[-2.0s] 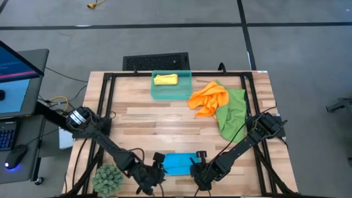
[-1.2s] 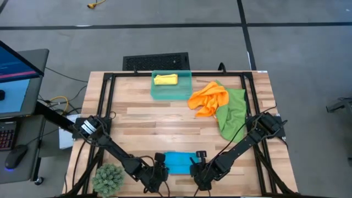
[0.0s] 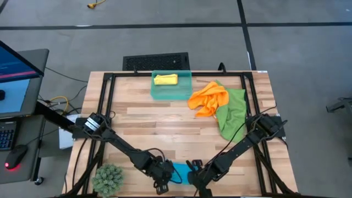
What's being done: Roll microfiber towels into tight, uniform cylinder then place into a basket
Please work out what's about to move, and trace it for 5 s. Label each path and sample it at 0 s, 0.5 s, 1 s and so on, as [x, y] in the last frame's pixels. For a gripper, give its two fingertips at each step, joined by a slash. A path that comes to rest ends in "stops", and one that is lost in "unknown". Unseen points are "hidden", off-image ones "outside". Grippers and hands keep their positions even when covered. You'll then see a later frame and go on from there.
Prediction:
blue microfiber towel: [181, 173] [180, 172] [180, 171] [179, 170] [178, 169] stops
robot's left gripper: [164, 181]/[164, 181] [164, 175]/[164, 175] [164, 167]/[164, 168] [166, 164]/[166, 165] [165, 165]/[165, 165] [164, 165]/[164, 165] [164, 165]/[164, 165] [164, 165]/[164, 166] stops
robot's right gripper: [196, 187]/[196, 186] [196, 192]/[196, 191] [193, 190]/[193, 189] [193, 188]/[193, 186] [194, 187]/[193, 181] [202, 181]/[201, 176] [194, 185]/[192, 179] [192, 182]/[189, 174] [191, 182]/[189, 176] [191, 180]/[190, 178] [191, 179]/[191, 179]

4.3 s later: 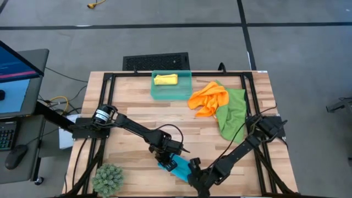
robot's left gripper: [163, 166]/[163, 166] [163, 166]/[164, 168] [163, 163]/[164, 168] [161, 158]/[160, 163] [163, 165]/[162, 170] [164, 159]/[163, 164] [170, 154]/[169, 159] [172, 153]/[170, 158] [171, 153]/[169, 157] [170, 152]/[169, 155] [167, 162]/[167, 162]

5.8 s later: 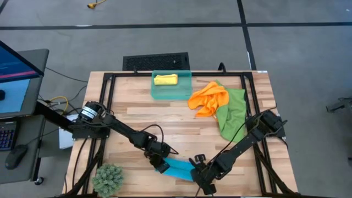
blue microfiber towel: [175, 169] [174, 169] [173, 168] [172, 167] [171, 167] [171, 167] [171, 166] [170, 165] stops
robot's left gripper: [161, 171]/[161, 171] [159, 170]/[159, 170] [159, 171]/[159, 171] [158, 171]/[158, 171] [157, 171]/[158, 171] [157, 170]/[159, 173] [157, 171]/[158, 175] [154, 165]/[155, 170] [158, 171]/[157, 177] [159, 163]/[158, 169] [158, 161]/[157, 166]
robot's right gripper: [198, 182]/[196, 174] [194, 187]/[191, 182] [188, 180]/[185, 175] [187, 175]/[185, 170] [185, 173]/[184, 168] [185, 170]/[185, 170] stops

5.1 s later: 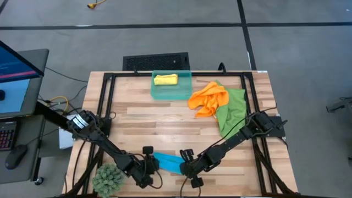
blue microfiber towel: [169, 163] [169, 171] [169, 174] [167, 171] [166, 170] [166, 170] [165, 169] stops
robot's left gripper: [158, 161]/[158, 165] [157, 176]/[157, 176] [156, 175]/[156, 176] [153, 171]/[153, 171] [151, 169]/[151, 169] [150, 169]/[150, 169] [150, 169]/[150, 170] [150, 170]/[150, 170] [150, 170]/[150, 170] [151, 169]/[152, 171] [151, 169]/[153, 173]
robot's right gripper: [186, 173]/[186, 173] [188, 179]/[188, 179] [188, 185]/[188, 184] [185, 179]/[185, 179] [185, 178]/[184, 176] [187, 177]/[186, 174] [180, 186]/[179, 183] [176, 175]/[175, 172] [177, 166]/[176, 164] stops

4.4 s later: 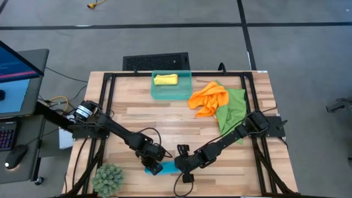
robot's left gripper: [150, 169]/[151, 170] [150, 170]/[153, 174] [151, 164]/[153, 169] [154, 163]/[155, 169] [150, 161]/[151, 166] [146, 156]/[148, 161] [151, 159]/[153, 162] [152, 160]/[152, 160] [153, 167]/[153, 167] [151, 169]/[152, 169] [151, 169]/[151, 169]

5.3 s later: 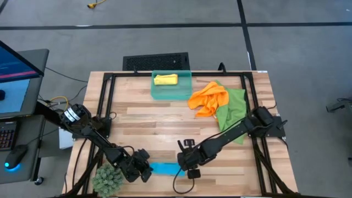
robot's right gripper: [185, 163]/[184, 157] [196, 159]/[196, 154] [190, 166]/[191, 160] [194, 160]/[195, 156] [186, 170]/[188, 164] [183, 173]/[184, 167] [183, 175]/[184, 168] [180, 177]/[181, 170] [181, 178]/[182, 171] [183, 180]/[184, 173] [189, 172]/[189, 164]

